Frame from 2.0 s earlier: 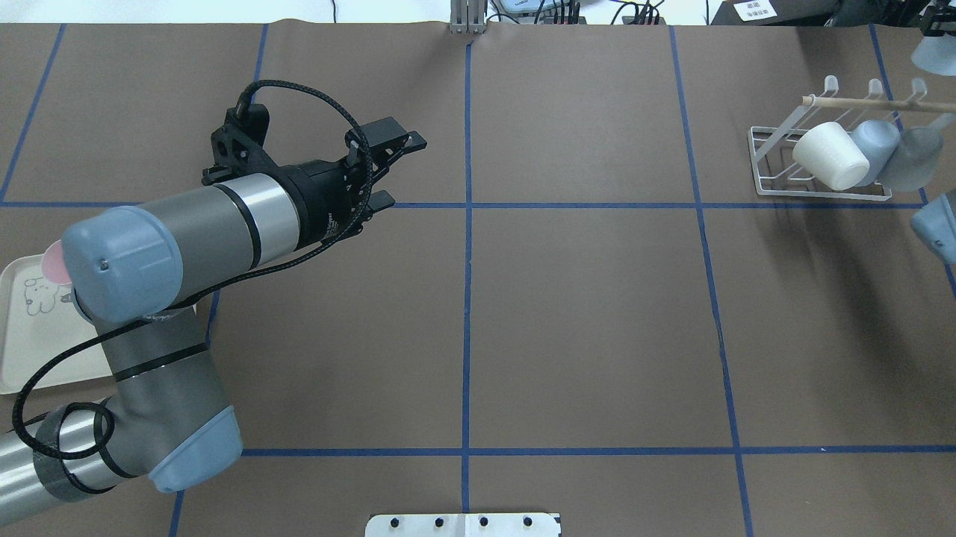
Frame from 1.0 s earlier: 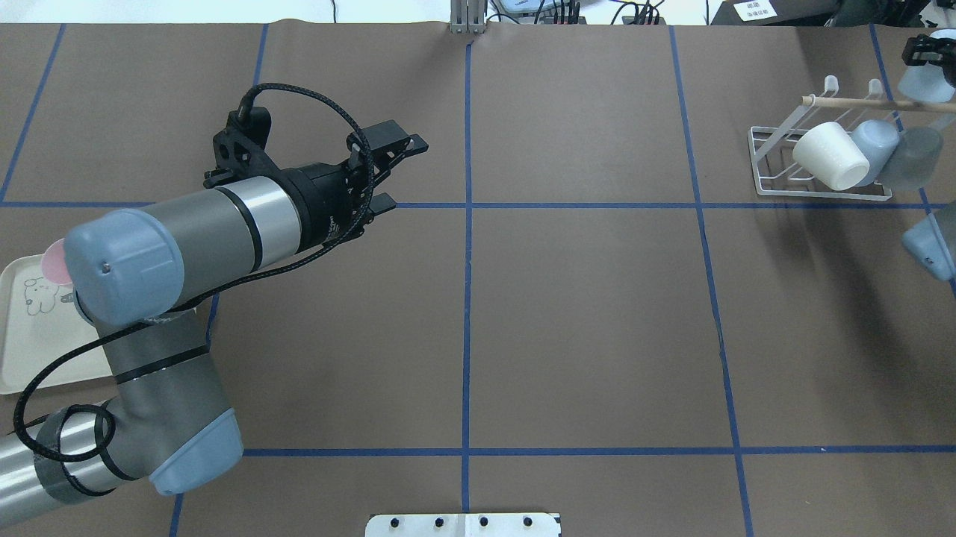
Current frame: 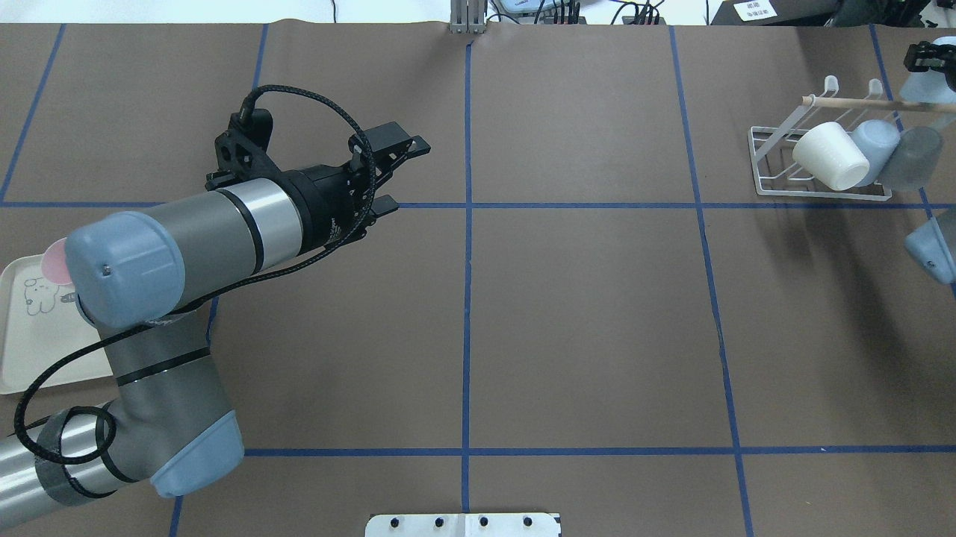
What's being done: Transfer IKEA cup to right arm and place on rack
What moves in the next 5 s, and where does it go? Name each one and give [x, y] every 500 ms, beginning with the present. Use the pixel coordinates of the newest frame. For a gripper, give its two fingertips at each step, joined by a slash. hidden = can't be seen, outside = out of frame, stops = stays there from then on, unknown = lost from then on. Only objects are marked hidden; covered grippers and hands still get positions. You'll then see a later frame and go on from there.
light blue cup: [931, 76] [905, 93] stops
robot's left gripper: [395, 198]/[424, 146] [395, 198]/[424, 146] [385, 183]/[415, 128] [290, 156]/[337, 111] [126, 184]/[185, 161] [15, 233]/[75, 228] outside/[54, 261] [0, 263]/[57, 261] [9, 256]/[64, 254] [20, 258]/[62, 256] [28, 257]/[63, 256]
robot's right gripper: [922, 48]/outside [917, 51]/outside [917, 24]/outside outside outside outside/[738, 35] [669, 11]/[705, 61] [663, 20]/[700, 69] [658, 25]/[695, 72] [655, 30]/[692, 77] [655, 34]/[692, 80]

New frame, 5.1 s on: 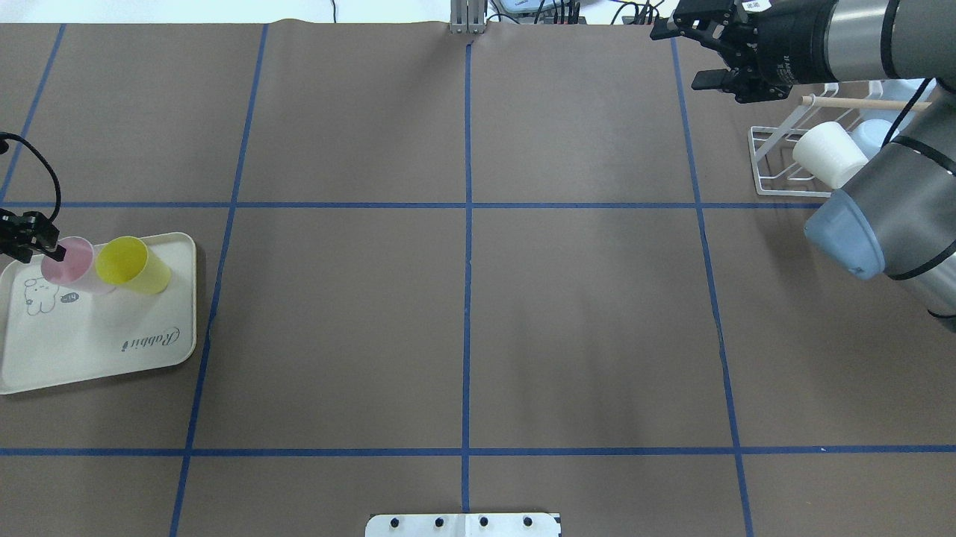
pink cup: [78, 264] [78, 264] [74, 258] [49, 225] [2, 138] [46, 57] [166, 57] [285, 57] [335, 81] [384, 107] [432, 133]
robot's left gripper: [30, 257]/[62, 255] [38, 256]/[62, 255] [50, 258]/[66, 258] [30, 240]/[32, 240] outside [7, 59]/[8, 58] [179, 64]/[180, 62] [284, 91]/[284, 90] [340, 100]/[339, 98] [407, 143]/[406, 141] [433, 171]/[432, 169]
robot's right gripper: [655, 34]/[692, 80] [655, 35]/[693, 81] [655, 36]/[693, 81] [654, 33]/[692, 79] [653, 26]/[690, 73] [642, 31]/[679, 79] [629, 30]/[662, 84] [592, 44]/[621, 102] [508, 90]/[531, 150] [478, 108]/[501, 167] [472, 102]/[494, 162]

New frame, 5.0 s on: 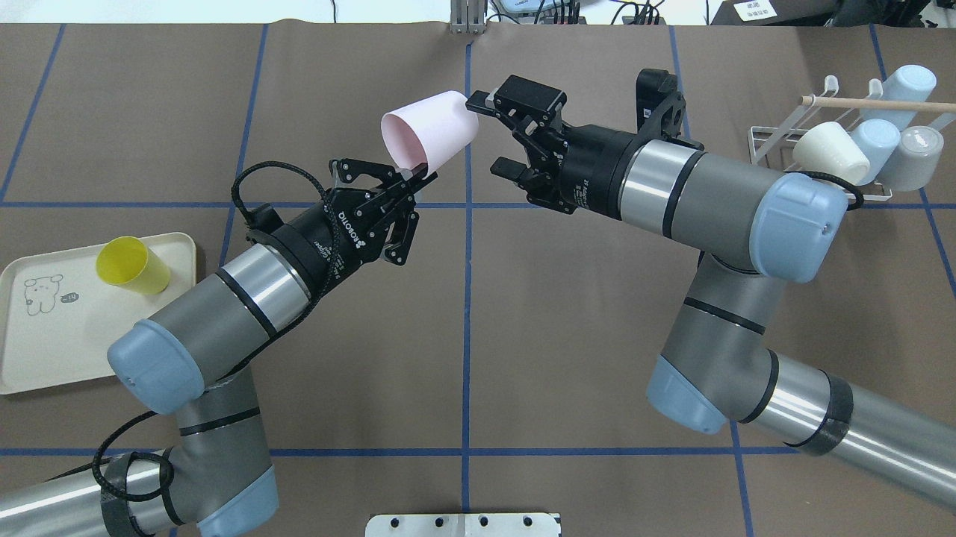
pink cup: [430, 131] [467, 160] [475, 164] [476, 163] [476, 161] [474, 159] [474, 159] [475, 161] [491, 150] [548, 102] [649, 38]
robot's left gripper: [432, 170]/[431, 168] [470, 199]/[469, 197] [480, 203]/[479, 201] [481, 202]/[480, 200] [481, 200]/[480, 198] [479, 196]/[478, 195] [478, 196]/[478, 195] [481, 198]/[481, 196] [485, 202]/[473, 175] [480, 220]/[447, 152] [467, 220]/[457, 160]
robot's right gripper: [473, 103]/[495, 162] [467, 101]/[489, 160] [468, 102]/[490, 160] [468, 100]/[489, 159] [468, 100]/[490, 159] [470, 101]/[491, 160] [471, 101]/[492, 161] [470, 103]/[491, 162] [473, 109]/[488, 151] [542, 51]/[553, 95] outside/[664, 20]

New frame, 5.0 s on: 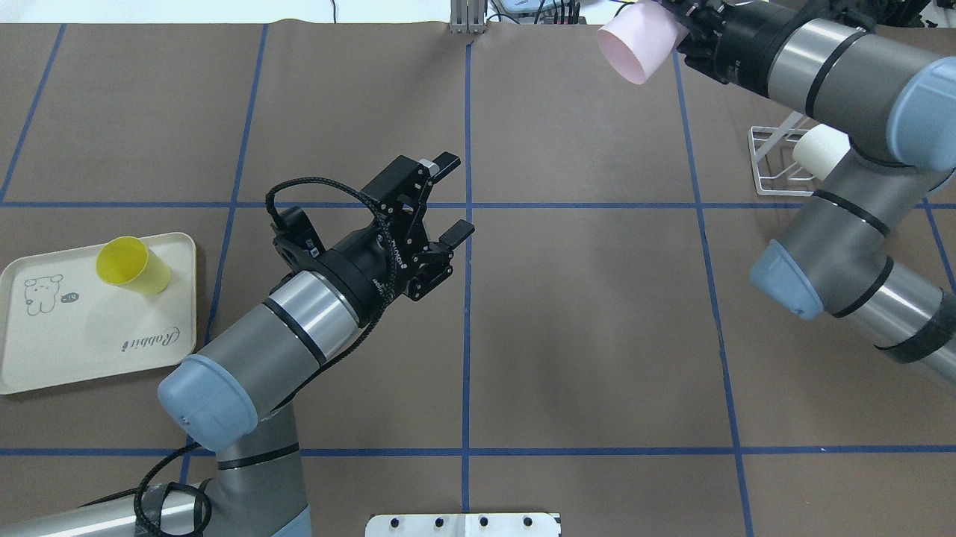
pink cup: [644, 39] [757, 12] [835, 20] [870, 39] [884, 44] [884, 50] [879, 61] [868, 77] [858, 96] stops
robot's left gripper: [468, 220]/[456, 160] [448, 217]/[466, 170] [413, 200]/[448, 160] [364, 186]/[410, 145] [358, 188]/[405, 148] [358, 192]/[405, 152] [355, 195]/[402, 156] [355, 194]/[401, 155] [353, 192]/[400, 152] [304, 169]/[355, 133] [177, 151]/[238, 130]
robot's right gripper: outside/[659, 23] outside outside outside/[921, 1] [877, 11]/[927, 12] [877, 18]/[926, 19] [870, 30]/[918, 31] [858, 41]/[907, 42] [865, 29]/[927, 31] outside outside

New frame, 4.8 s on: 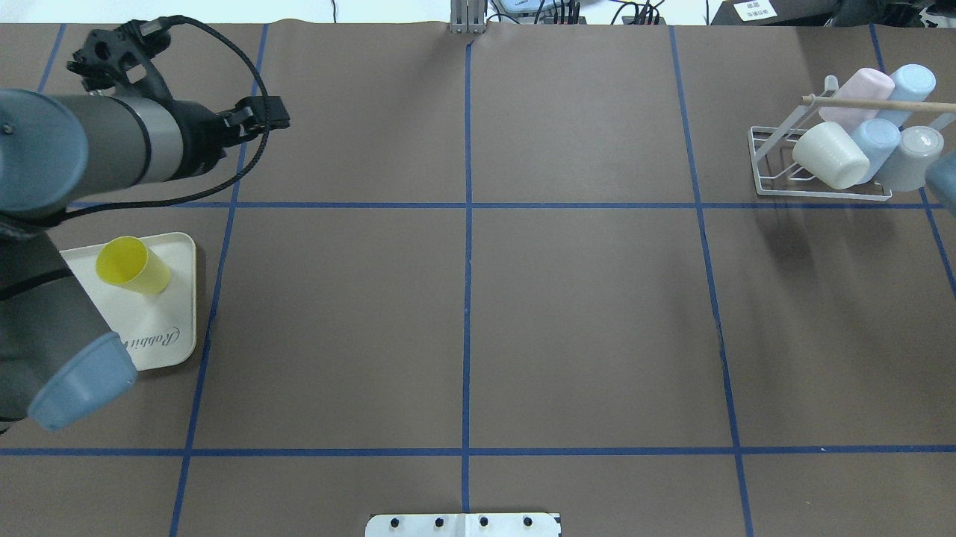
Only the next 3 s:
robot's left gripper: [225, 149]/[283, 122] [93, 179]/[158, 169] [64, 230]/[127, 222] [59, 245]/[121, 237] [58, 250]/[120, 242] [76, 264]/[134, 258] [100, 270]/[117, 268]
robot's right gripper: outside outside/[753, 7] outside/[675, 46] [621, 12]/[660, 61] [618, 19]/[657, 66] stops

